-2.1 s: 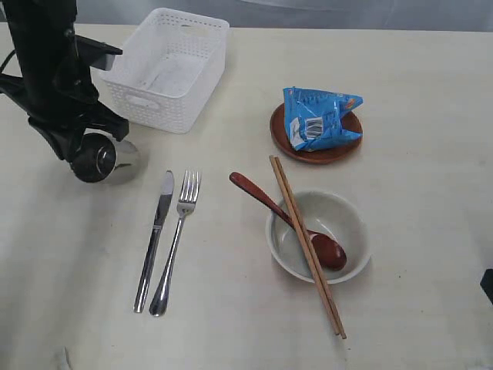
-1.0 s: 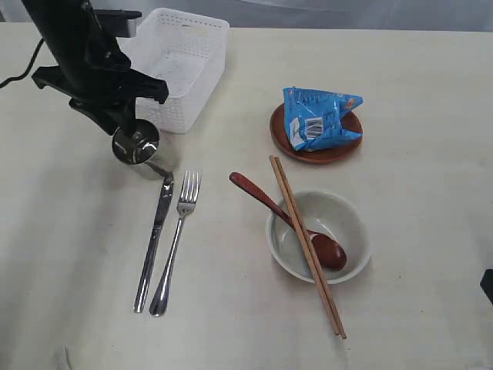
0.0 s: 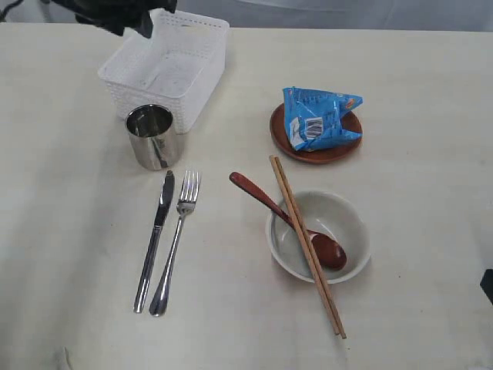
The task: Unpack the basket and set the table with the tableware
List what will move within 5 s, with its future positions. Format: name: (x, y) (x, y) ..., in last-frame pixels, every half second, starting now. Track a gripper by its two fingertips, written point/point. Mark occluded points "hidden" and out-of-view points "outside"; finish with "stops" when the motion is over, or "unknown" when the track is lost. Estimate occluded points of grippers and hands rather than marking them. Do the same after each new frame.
stainless steel cup: (153, 137) (153, 137) (153, 137) (153, 137) (153, 137) (153, 137) (153, 137) (155, 138) (171, 119) (201, 114) (207, 123)
white plastic basket: (166, 69) (148, 67) (107, 70) (52, 80) stops
robot's left gripper: (106, 67)/(134, 68) (106, 87)/(131, 92) (26, 124)/(53, 127) outside (51, 91)/(80, 86) (101, 130)/(131, 132) (102, 158)/(131, 160) (118, 180)/(144, 180) (144, 162)/(147, 162) (174, 139)/(177, 140) (182, 157)/(185, 158)

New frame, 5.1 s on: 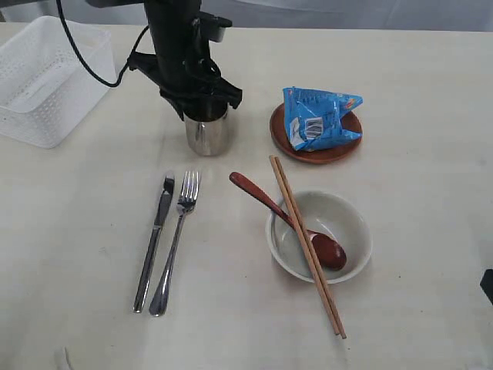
robot's left gripper: (184, 155)/(187, 156) (170, 127)/(200, 135) (140, 46)/(141, 46) outside outside outside outside outside stops

